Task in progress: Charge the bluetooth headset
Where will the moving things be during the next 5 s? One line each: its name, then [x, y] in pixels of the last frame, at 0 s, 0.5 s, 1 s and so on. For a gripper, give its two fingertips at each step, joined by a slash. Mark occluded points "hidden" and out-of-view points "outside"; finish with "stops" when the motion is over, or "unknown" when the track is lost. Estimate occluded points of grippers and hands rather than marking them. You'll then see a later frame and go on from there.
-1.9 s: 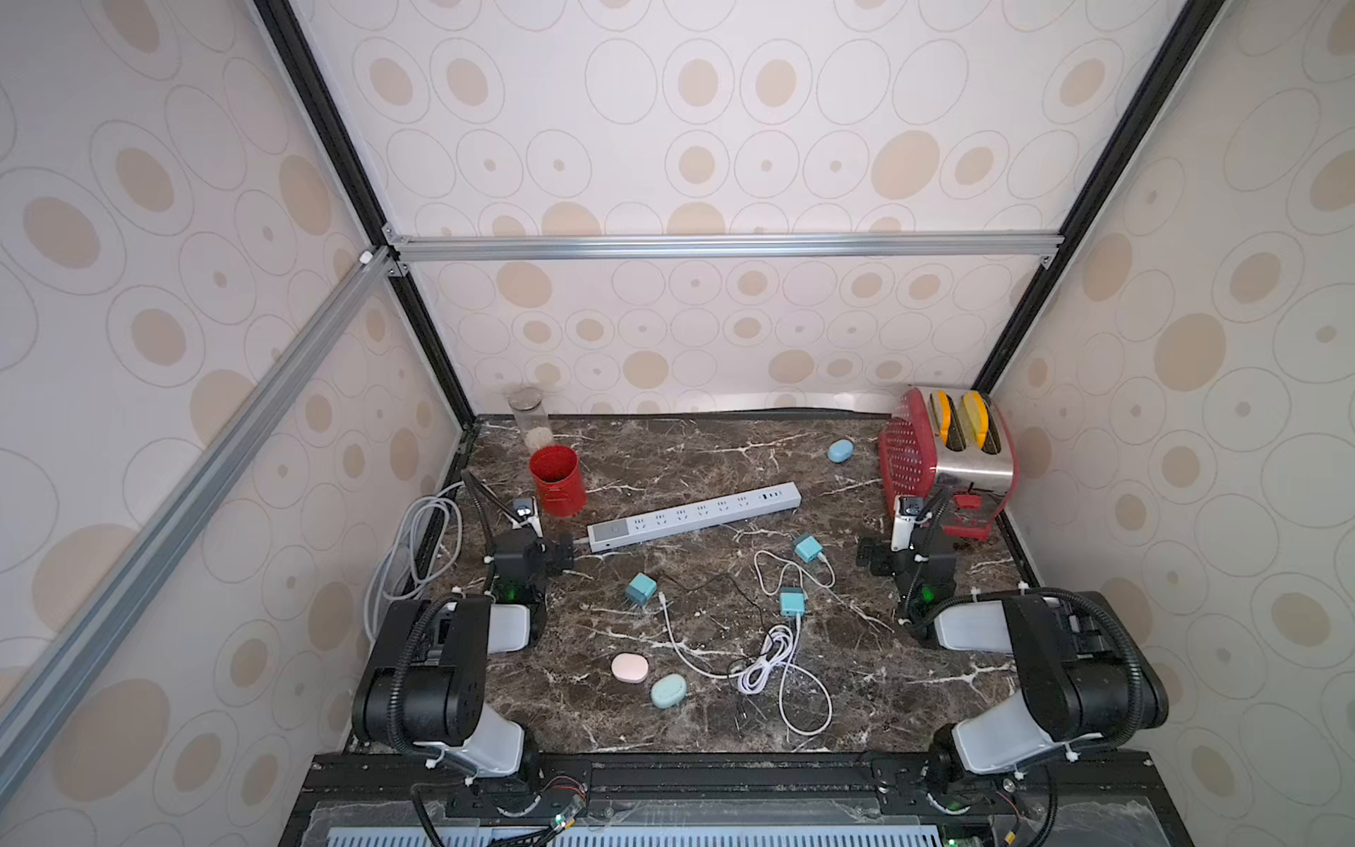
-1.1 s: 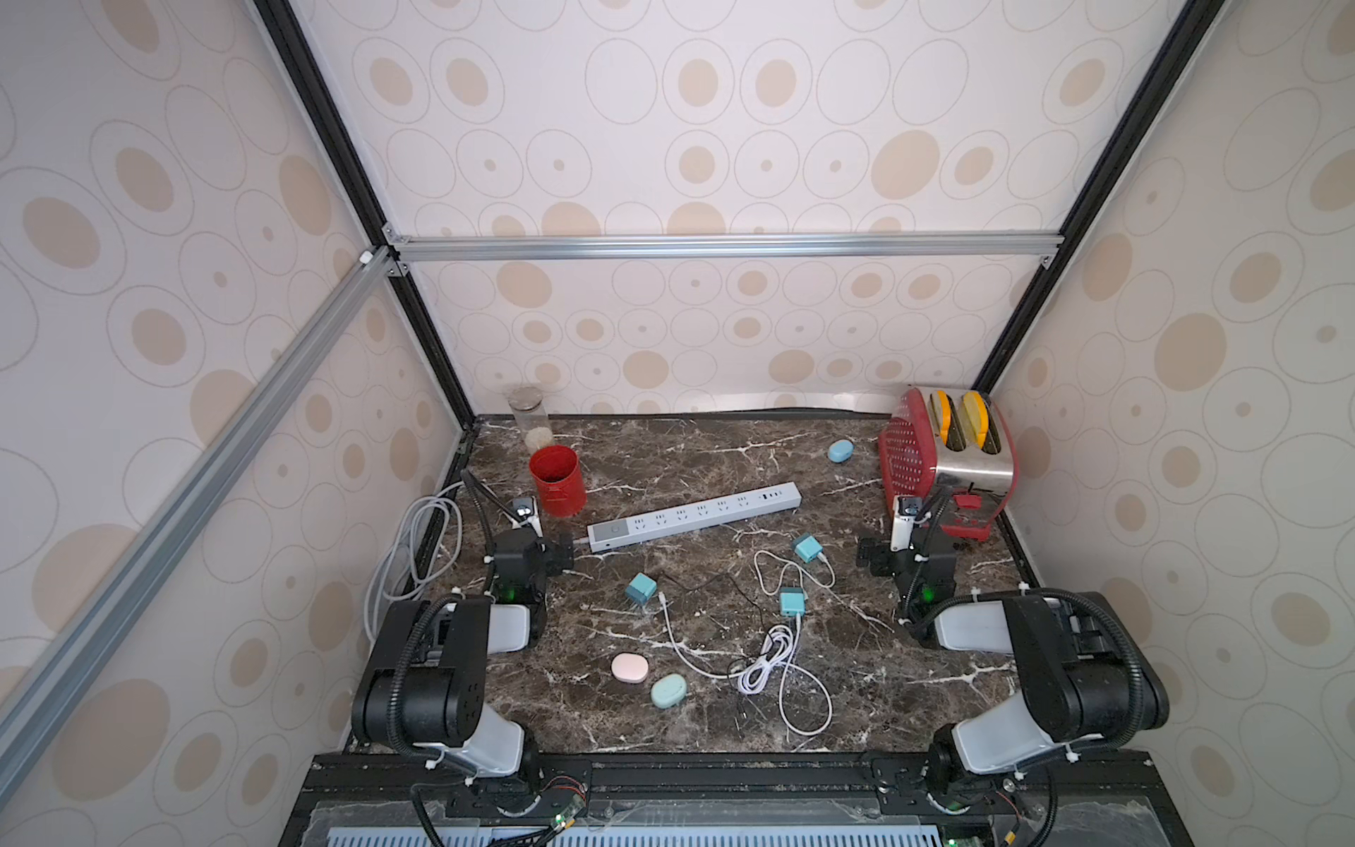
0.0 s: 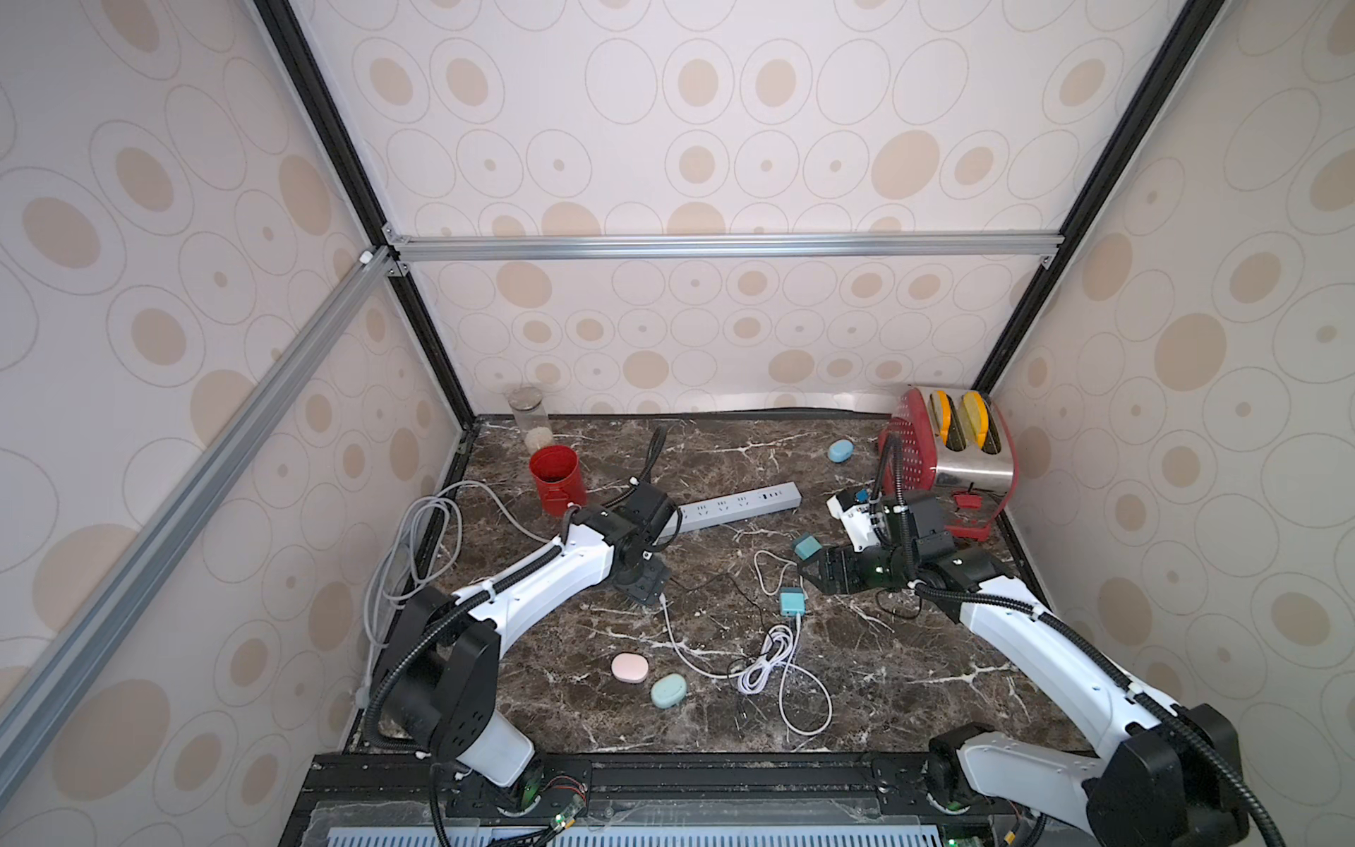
teal charger cube: [641, 589] [641, 589] [641, 589] [655, 570] [678, 539] [701, 508] [711, 510] [719, 514] [722, 515] stops
left gripper: [631, 589]/[654, 603] [631, 587]/[654, 601] [632, 585]/[651, 598] [648, 566]/[664, 579] [672, 535]/[686, 548] [697, 504]/[709, 517] [707, 506]/[720, 519] [715, 508]/[727, 523] [718, 508]/[731, 523] [720, 508]/[733, 523] [720, 509]/[739, 532]
right gripper: [800, 563]/[798, 578] [798, 563]/[796, 578] [797, 562]/[795, 577] [784, 550]/[782, 565] [763, 532]/[763, 547] [743, 515]/[743, 529] [728, 508]/[728, 525] stops

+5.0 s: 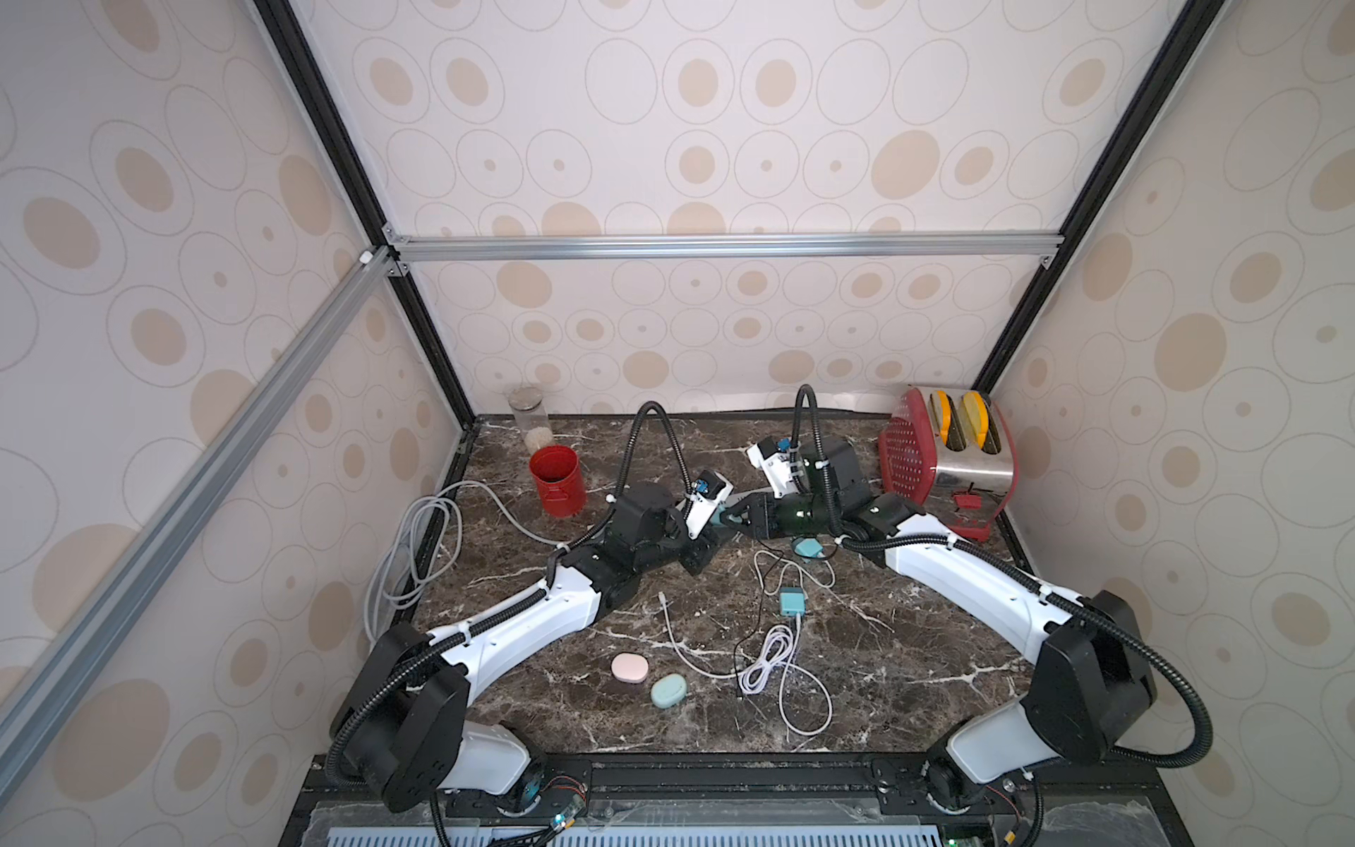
white power strip: [694, 517] [694, 517] [694, 517] [694, 517] [694, 517] [694, 517] [694, 517] [696, 519] [704, 527] [715, 537] [716, 538]
teal charger cube: [730, 517] [758, 482] [769, 476] [767, 480] [766, 485] [766, 492] [768, 498] [775, 495] [779, 501] [771, 512] [771, 512]
left gripper: [722, 506]/[741, 529] [694, 547]/[715, 565] [667, 561]/[688, 580] [669, 549]/[690, 567] [679, 524]/[696, 543] [689, 504]/[700, 526] [691, 505]/[700, 528] [692, 508]/[701, 531] [700, 518]/[708, 539] [713, 527]/[721, 550] [714, 519]/[722, 543]
right gripper: [722, 508]/[728, 523] [758, 474]/[759, 488] [773, 468]/[773, 483] [771, 471]/[773, 486] [771, 477]/[774, 491] [771, 483]/[774, 498] [771, 489]/[773, 504] [780, 487]/[782, 502] [786, 492]/[788, 507] [778, 503]/[780, 518] [777, 504]/[779, 519]

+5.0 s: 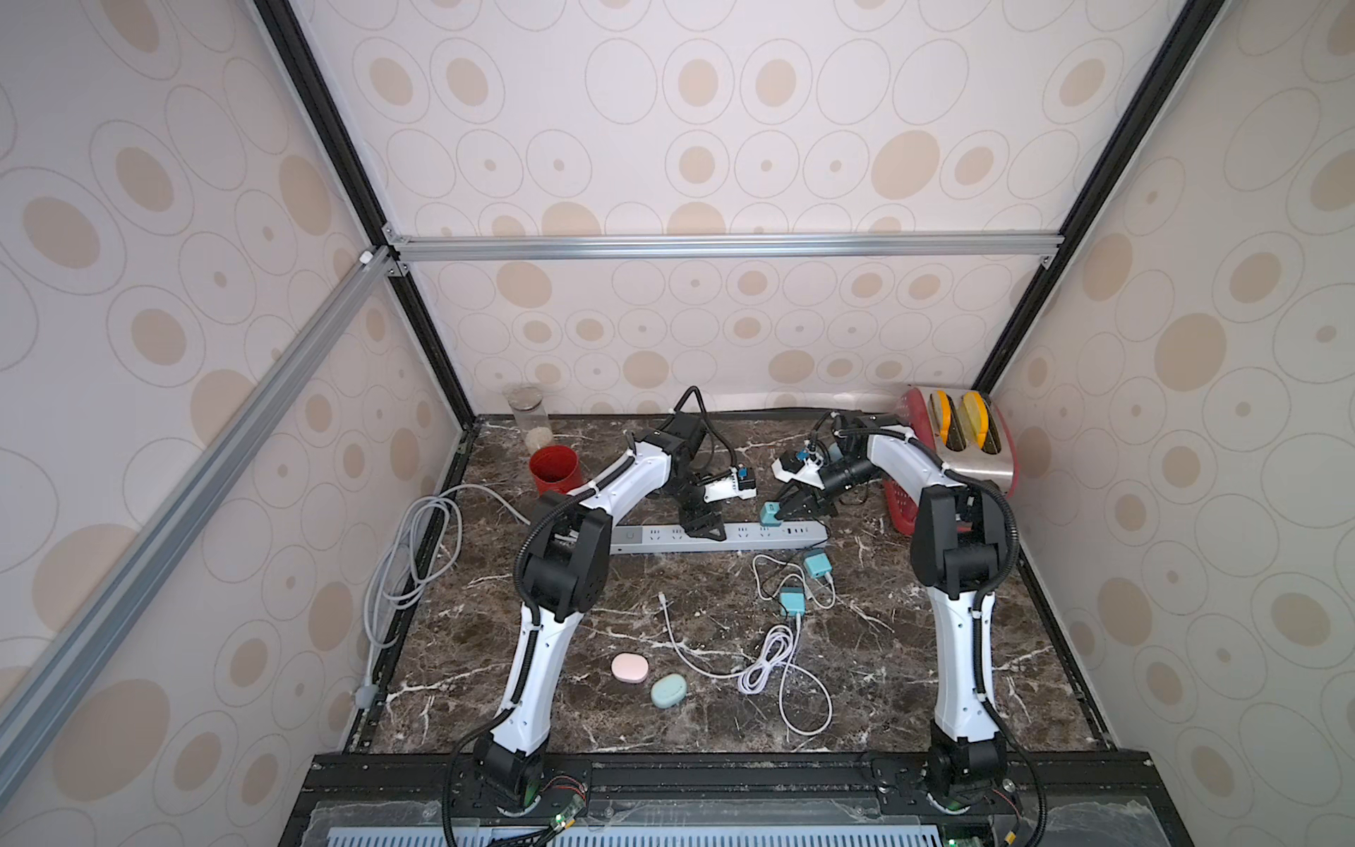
left gripper: [714, 519]/[722, 542] [714, 519]/[722, 542] [714, 519]/[722, 542] [714, 519]/[722, 542] [710, 517]/[719, 539] [706, 514]/[716, 536] [704, 512]/[714, 533] [707, 511]/[717, 530] [699, 500]/[709, 519] [685, 509]/[697, 527] [686, 523]/[694, 540]
right gripper: [777, 504]/[779, 519] [775, 506]/[777, 521] [771, 508]/[773, 523] [769, 510]/[771, 525] [768, 511]/[770, 526] [767, 512]/[769, 527] [767, 513]/[769, 529] [768, 516]/[769, 540] [772, 510]/[777, 532] [812, 523]/[815, 543] [811, 555]/[815, 578]

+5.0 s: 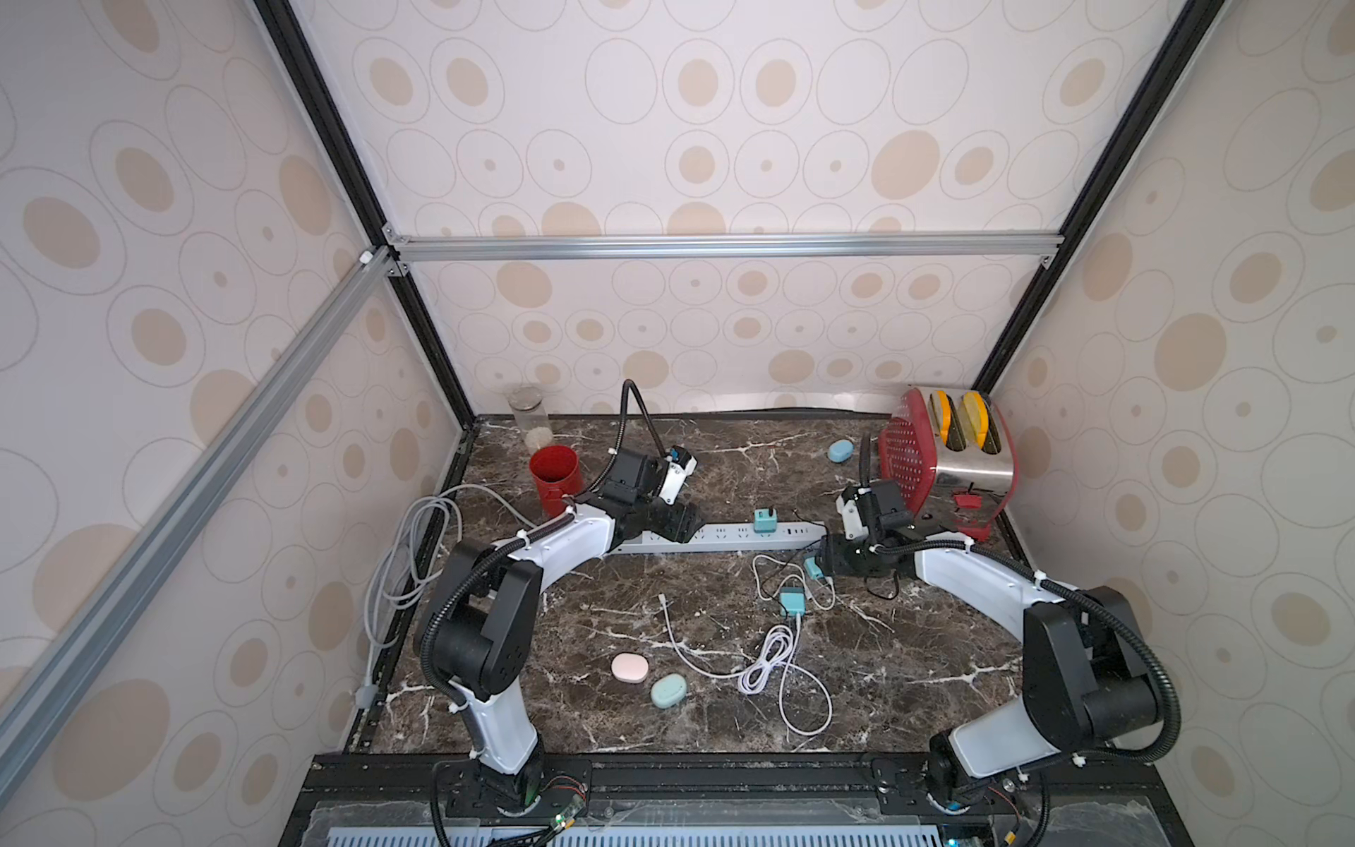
teal charger with thin white cable: [817, 565] [817, 565] [817, 565] [815, 550] [813, 532] [800, 518] [766, 522] [753, 522] [746, 519] [742, 510] [738, 492]
left gripper: [686, 523]/[694, 540] [684, 523]/[692, 540] [684, 521]/[692, 538] [696, 511]/[701, 530] [712, 499]/[711, 520] [726, 488]/[722, 510] [738, 500]/[735, 521] [746, 509]/[744, 530] [747, 508]/[745, 526] [744, 502]/[743, 516] [735, 485]/[739, 497]
right gripper: [811, 555]/[815, 578] [813, 546]/[817, 567] [811, 559]/[819, 575] [811, 547]/[814, 563] [811, 530]/[808, 547] [801, 519]/[792, 535] [769, 522]/[759, 537] [755, 520]/[748, 534] [750, 517]/[743, 533] [748, 510]/[742, 526] [750, 497]/[744, 511]

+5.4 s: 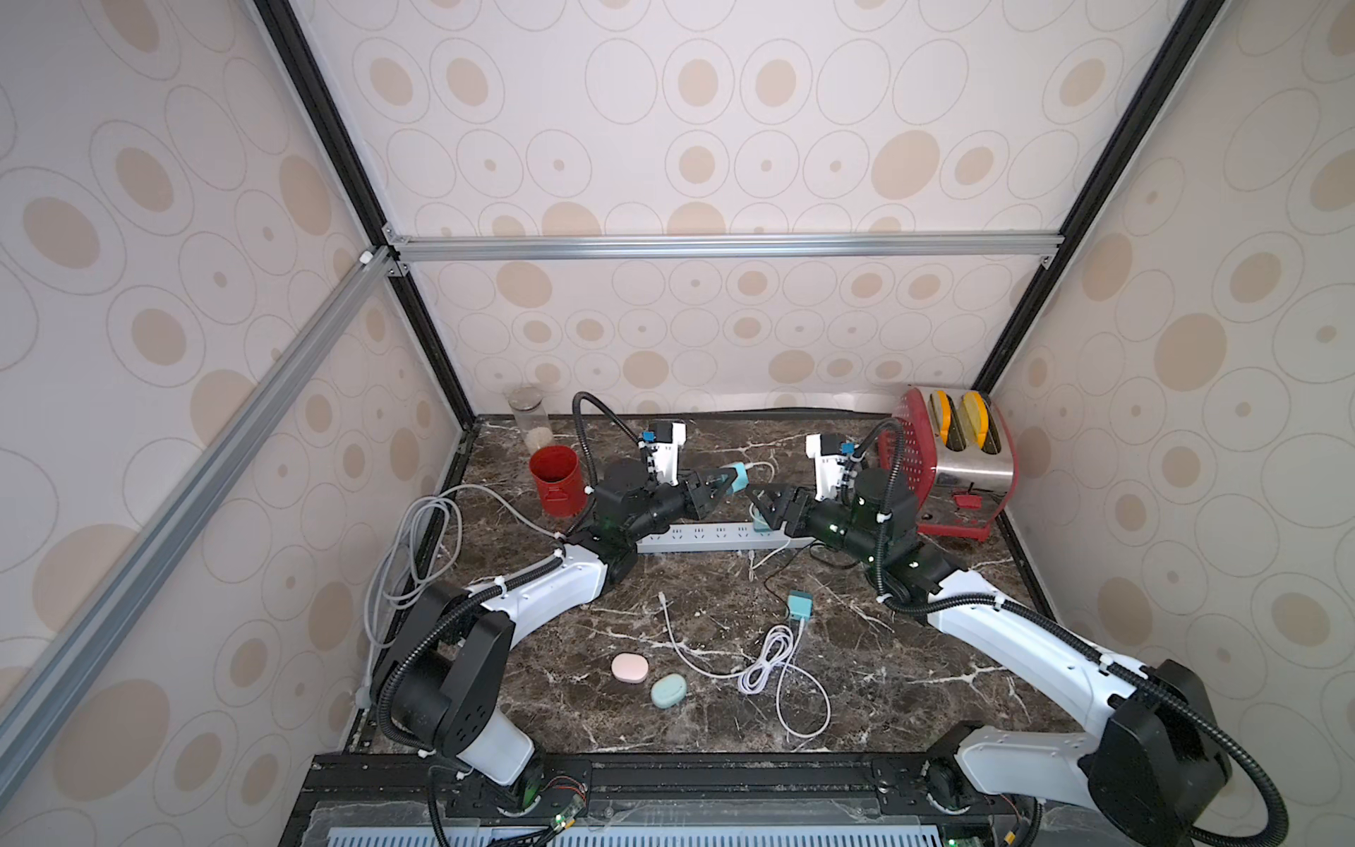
teal charger with thin white cable: [735, 479] [733, 479] [707, 489] [688, 505] [665, 523] [667, 529] [682, 510] [702, 495] [716, 491] [719, 486] [737, 485]
left gripper: [728, 472]/[735, 483] [726, 472]/[733, 483] [701, 483]/[707, 493] [685, 499]/[689, 509] [667, 515]/[669, 528] [668, 520]/[670, 533] [678, 504]/[683, 515] [693, 490]/[702, 501] [706, 486]/[714, 498] [695, 485]/[710, 501] [684, 475]/[699, 490]
right gripper: [752, 487]/[745, 500] [752, 485]/[745, 498] [779, 500]/[773, 515] [777, 510]/[773, 527] [772, 518]/[768, 533] [757, 520]/[755, 535] [740, 515]/[738, 530] [730, 502]/[727, 517] [729, 485]/[725, 500] [725, 478]/[721, 491] [744, 476]/[738, 487]

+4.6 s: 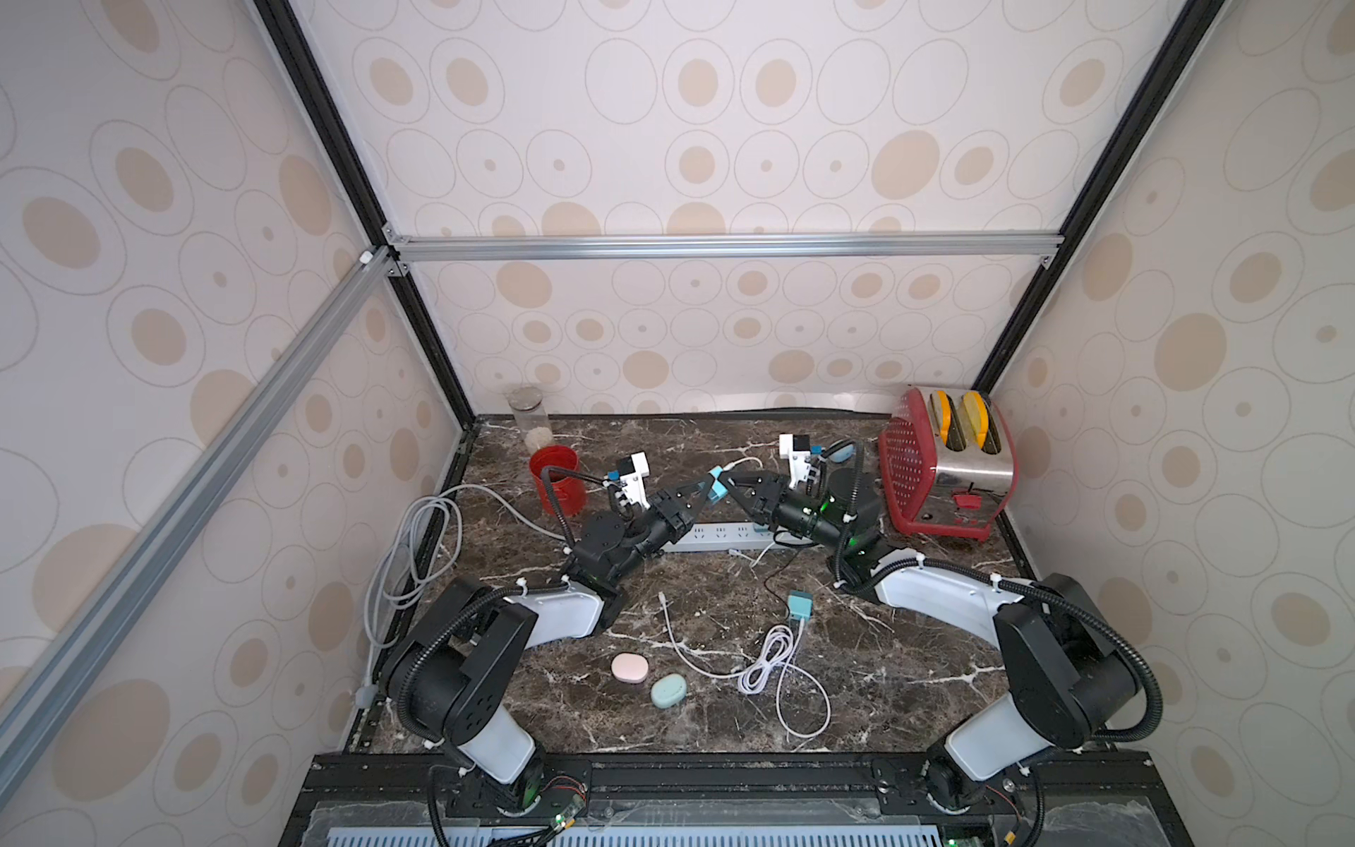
teal charger with thin white cable: [720, 485] [741, 485] [740, 502] [739, 520] [736, 521] [722, 512] [699, 509] [667, 515] stops
left gripper: [692, 485]/[709, 502] [682, 472]/[697, 487] [703, 495]/[711, 512] [724, 518]/[725, 537] [736, 513]/[736, 530] [721, 506]/[722, 522] [697, 505]/[699, 519] [663, 510]/[667, 525] stops
right gripper: [724, 476]/[720, 489] [749, 476]/[743, 487] [747, 494]/[741, 506] [744, 511]/[739, 526] [744, 512]/[742, 532] [750, 511]/[745, 537] [759, 513]/[752, 541] [762, 515]/[754, 542] [735, 510]/[722, 540] [687, 507]/[680, 531] [673, 504]/[667, 527]

